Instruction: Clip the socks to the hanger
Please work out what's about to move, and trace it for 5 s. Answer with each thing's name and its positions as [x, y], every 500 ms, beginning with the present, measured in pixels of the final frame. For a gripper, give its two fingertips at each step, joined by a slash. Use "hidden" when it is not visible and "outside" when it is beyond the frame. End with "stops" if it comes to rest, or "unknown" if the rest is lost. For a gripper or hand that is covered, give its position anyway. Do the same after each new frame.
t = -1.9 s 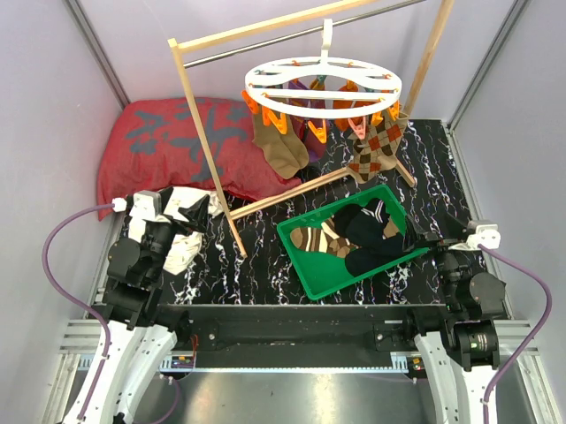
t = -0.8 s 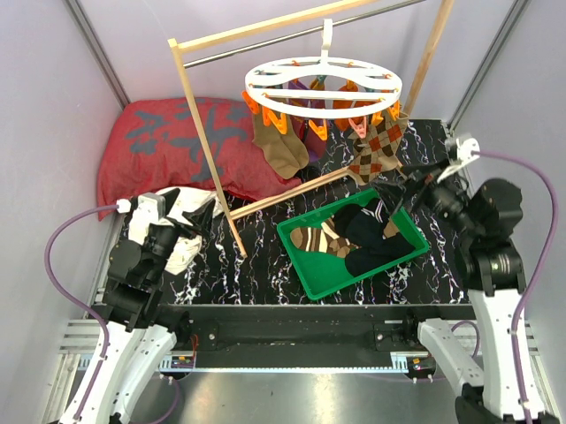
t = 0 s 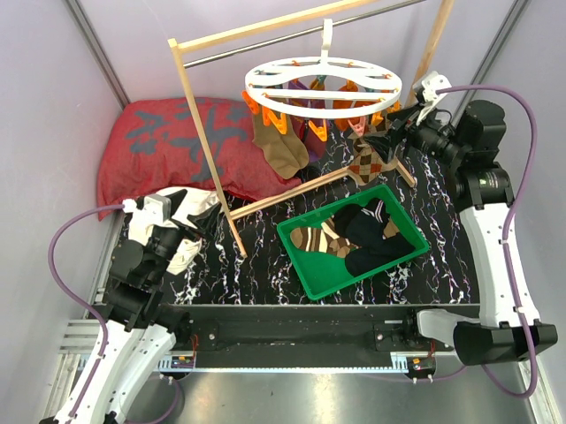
left gripper: [187, 190]/[220, 204] [193, 191]/[226, 206] [201, 192]/[232, 209] [215, 196]/[243, 215] [229, 200]/[254, 222] [259, 198]/[281, 219] [294, 184]/[316, 200] [328, 170]/[351, 181] [330, 152]/[343, 161] [312, 138]/[318, 157] [307, 135]/[310, 161]
right gripper: [363, 138]/[388, 115] [360, 134]/[383, 113] [358, 129]/[379, 112] [361, 125]/[377, 113] [365, 122]/[376, 114] [368, 126]/[378, 119] [373, 130]/[385, 123] [377, 135]/[392, 127] [380, 138]/[397, 130] [371, 136]/[386, 123] [362, 132]/[377, 117]

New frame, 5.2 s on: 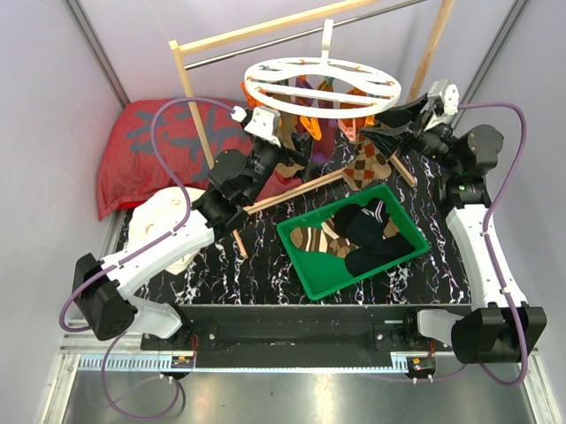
black sock with white stripes: [370, 219] [370, 219] [370, 219] [370, 219] [370, 219] [369, 219] [367, 219] [363, 219] [355, 219] [353, 224] [354, 231]
plain black sock: [356, 225] [356, 225] [356, 225] [356, 225] [356, 225] [356, 226] [356, 228] [352, 228] [344, 224] [338, 232] [333, 248]
left gripper: [307, 135]/[310, 162] [311, 144]/[320, 154] [317, 156]/[333, 164] [323, 174]/[340, 185] [325, 200]/[337, 208] [342, 222]/[343, 237] [348, 227]/[346, 240] [351, 225]/[345, 237] [349, 215]/[342, 225] [350, 220]/[342, 229] [353, 233]/[344, 242]
right gripper: [360, 131]/[375, 116] [360, 126]/[376, 115] [363, 127]/[376, 120] [364, 130]/[373, 125] [360, 133]/[367, 129] stops

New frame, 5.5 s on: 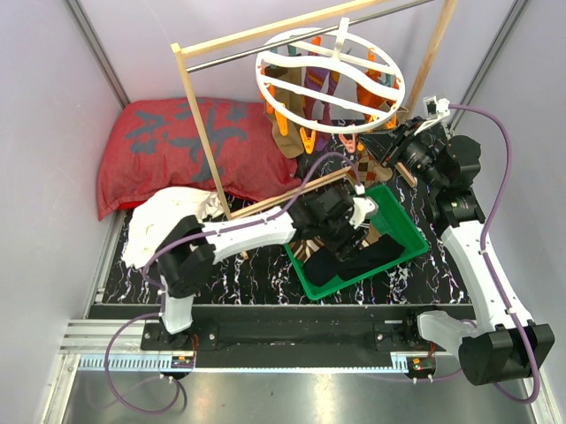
black sock with white stripes: [356, 238] hidden hidden hidden [341, 241] [352, 242] [352, 241] [350, 243] [351, 238] [350, 222] [345, 209]
black sock with white stripes: hidden hidden hidden hidden [370, 224] hidden hidden hidden hidden hidden [356, 215]
brown striped socks: [334, 242] [334, 242] [335, 242] [340, 236] [344, 233] stops
left gripper: [356, 246]/[345, 255] [360, 242]/[349, 252] [362, 240]/[352, 249] [358, 229]/[350, 237] [357, 225]/[349, 232] [361, 236]/[353, 245] [365, 233]/[356, 241] [370, 230]/[362, 237] [366, 223]/[359, 229] [359, 204]/[354, 209] [351, 193]/[347, 198]

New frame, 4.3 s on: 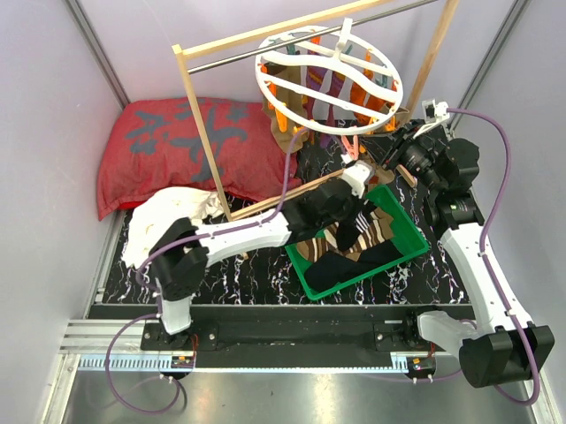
black sock with white stripes: [353, 227] [346, 216] [345, 200] [349, 187] [351, 185] [352, 183] [353, 182] [358, 175] [363, 167] [368, 162] [364, 161]
left gripper: [364, 207]/[358, 212] [353, 200]/[348, 205] [350, 182]/[347, 187] [351, 167]/[350, 172] [355, 164]/[353, 169] [355, 160]/[353, 166] [355, 158]/[353, 164] [356, 157]/[354, 163] [347, 152]/[357, 168] [343, 149]/[359, 172] [338, 148]/[356, 172]
right gripper: [358, 139]/[364, 135] [358, 140]/[364, 136] [357, 142]/[363, 138] [356, 144]/[363, 140] [356, 144]/[363, 140] [355, 145]/[363, 141] [355, 147]/[363, 142] [353, 152]/[369, 146] [353, 158]/[378, 150] [359, 167]/[388, 156] [367, 152]/[394, 139]

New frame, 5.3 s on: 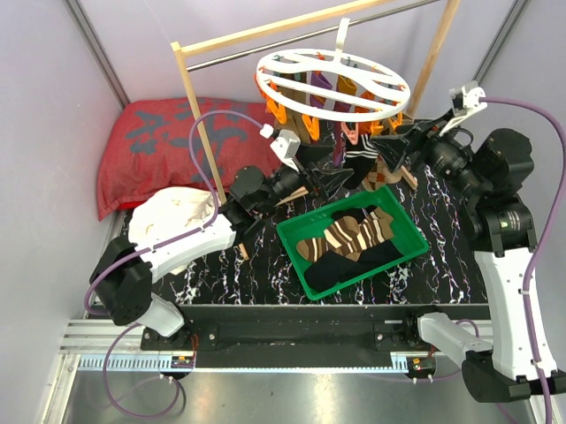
white round clip hanger: [333, 86] [333, 85] [333, 87] [334, 87] [338, 88] [336, 87] [336, 87] [335, 87] [328, 89] [311, 95] [312, 94]
black sock with white stripes: [360, 161] [358, 159] [364, 162] [366, 157] [374, 158] [371, 156] [372, 158] [372, 161] [369, 156] [364, 150] [361, 151]
left gripper: [334, 148]/[353, 172] [331, 145]/[352, 167] [331, 142]/[352, 165] [332, 143]/[352, 166] [332, 145]/[353, 169] [337, 146]/[357, 170] [340, 145]/[362, 167] [352, 148]/[368, 157] [361, 145]/[367, 148] [357, 144]/[363, 148] [352, 148]/[361, 155]
right gripper: [371, 140]/[396, 126] [352, 136]/[379, 123] [348, 128]/[375, 116] [349, 123]/[377, 113] [358, 121]/[386, 113] [365, 123]/[389, 117] [366, 127]/[387, 123] [366, 129]/[382, 127] [365, 131]/[379, 128] [358, 135]/[373, 131] [357, 133]/[371, 130]

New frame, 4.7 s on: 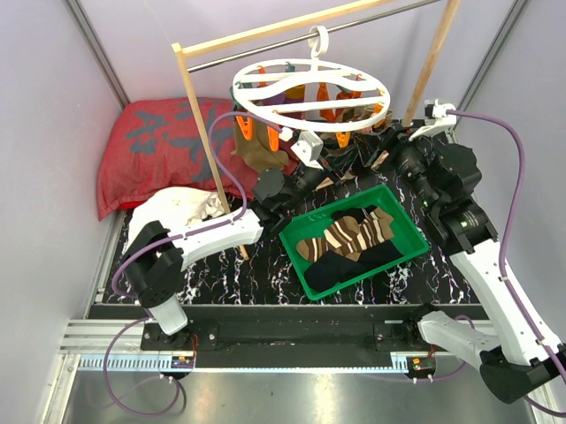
black sock with white stripes: [363, 150] [360, 152] [357, 154] [359, 157] [360, 158] [358, 159] [355, 159] stops
black sock with white stripes: [356, 215] [356, 215] [356, 215] [356, 215] hidden hidden hidden [346, 223] [346, 219] [346, 216] [338, 220]
left gripper: [354, 145]/[359, 149] [351, 149]/[362, 158] [348, 154]/[364, 166] [335, 176]/[353, 197] [354, 201]/[357, 223] [374, 224]/[361, 244] [364, 227]/[352, 242] [360, 224]/[351, 233] [360, 217]/[351, 226] [357, 214]/[349, 223] [349, 216]/[341, 224]

